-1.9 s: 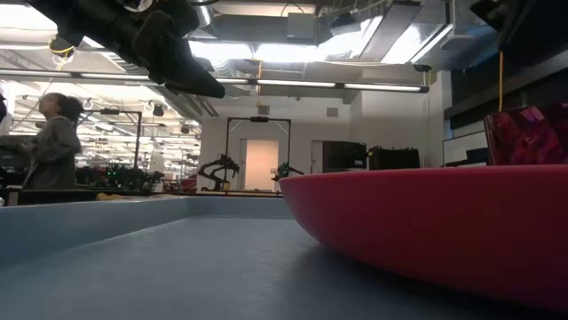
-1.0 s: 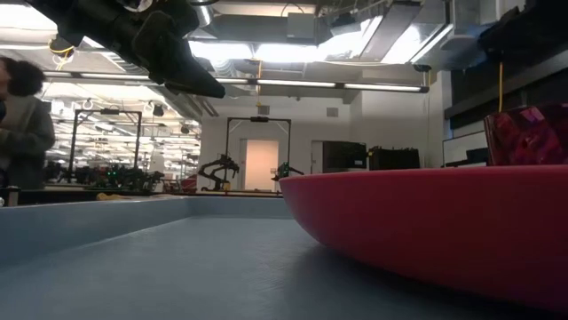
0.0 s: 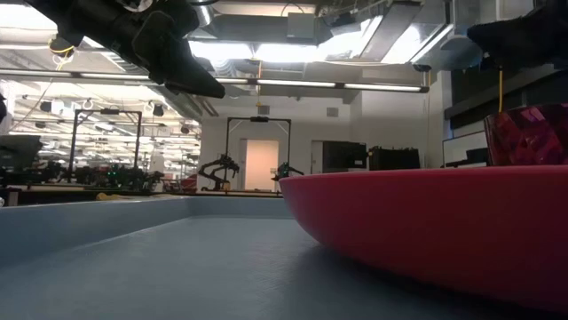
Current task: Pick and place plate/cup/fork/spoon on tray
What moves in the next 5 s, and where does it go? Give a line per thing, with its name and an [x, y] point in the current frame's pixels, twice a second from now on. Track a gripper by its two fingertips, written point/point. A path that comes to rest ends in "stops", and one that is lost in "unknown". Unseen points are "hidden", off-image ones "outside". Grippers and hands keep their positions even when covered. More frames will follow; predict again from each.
robot's left gripper: [223, 93]/[223, 90] [223, 93]/[223, 90] [223, 93]/[223, 90] [223, 93]/[223, 90] [223, 93]/[223, 90] [223, 93]/[223, 90] [224, 91]/[224, 88] [225, 86]/[225, 81] [210, 110]/[212, 103] [170, 115]/[179, 104] [111, 107]/[124, 101]
robot's right gripper: [464, 39]/[462, 41] [447, 63]/[446, 64] [440, 92]/[438, 93] [446, 77]/[444, 78] [446, 81]/[444, 83] stops

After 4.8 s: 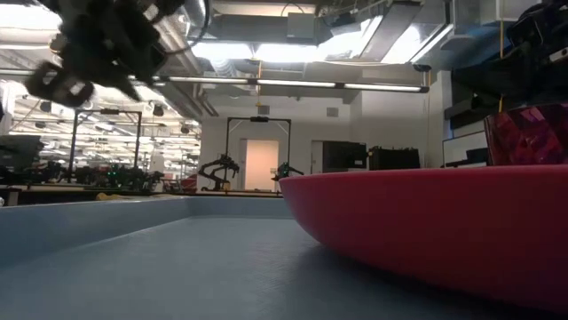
orange-handled metal spoon: hidden hidden hidden hidden hidden hidden hidden hidden [121, 160] [127, 198] [133, 236]
robot's left gripper: [142, 98]/[152, 88] [52, 96]/[71, 92] outside outside outside outside outside [95, 132]/[96, 132] [173, 167]/[173, 167] [170, 205]/[178, 202] [173, 198]/[183, 194]

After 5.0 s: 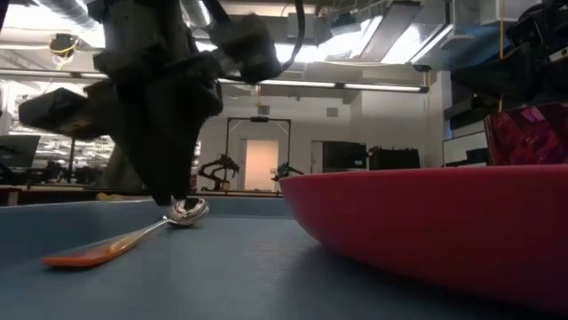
robot's left gripper: [173, 198]/[183, 194] [79, 98]/[85, 96] [141, 117]/[144, 115] [120, 121]/[123, 120] [87, 106]/[93, 104] outside outside outside outside outside outside

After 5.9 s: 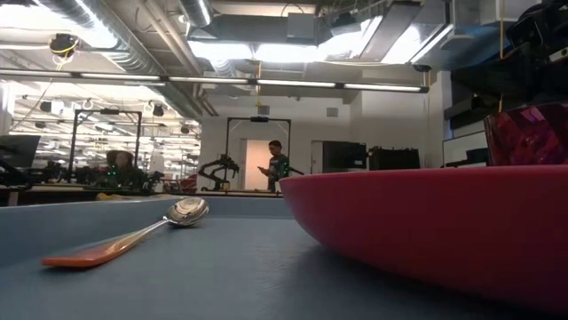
orange-handled metal fork: hidden hidden hidden hidden hidden hidden hidden hidden hidden [12, 140] [76, 106]
robot's left gripper: outside outside outside outside outside outside outside outside outside outside [145, 107]/[145, 107]

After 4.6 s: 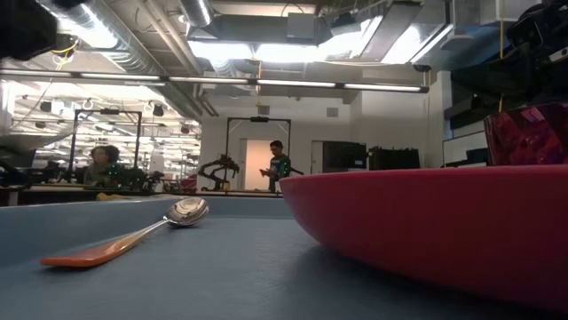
orange-handled metal fork: [12, 140] [92, 97] [151, 163] [191, 215] [196, 233] [195, 233] [197, 233] [198, 235] [208, 237] stops
robot's left gripper: outside [163, 125]/[164, 125] [218, 184]/[220, 184] [225, 206]/[227, 205] [226, 218]/[232, 217] [228, 218]/[233, 216] [228, 218]/[234, 216] [229, 217]/[235, 216] [223, 218]/[239, 214] [230, 183]/[247, 177] [240, 146]/[254, 140]

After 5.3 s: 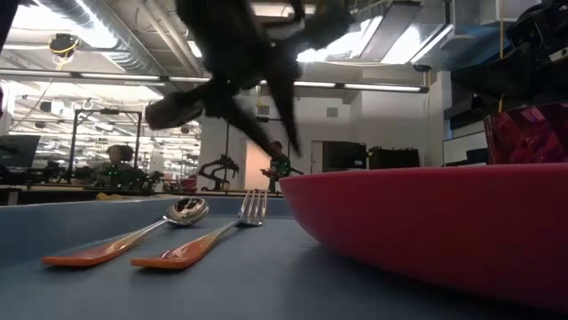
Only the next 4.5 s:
robot's left gripper: [275, 165]/[288, 160] [288, 187]/[300, 182] [283, 201]/[295, 197] [274, 204]/[287, 200] [265, 206]/[278, 202] [284, 190]/[297, 185] [290, 14]/[299, 10] [237, 6]/[241, 5] [218, 91]/[218, 89] [206, 116]/[204, 113]

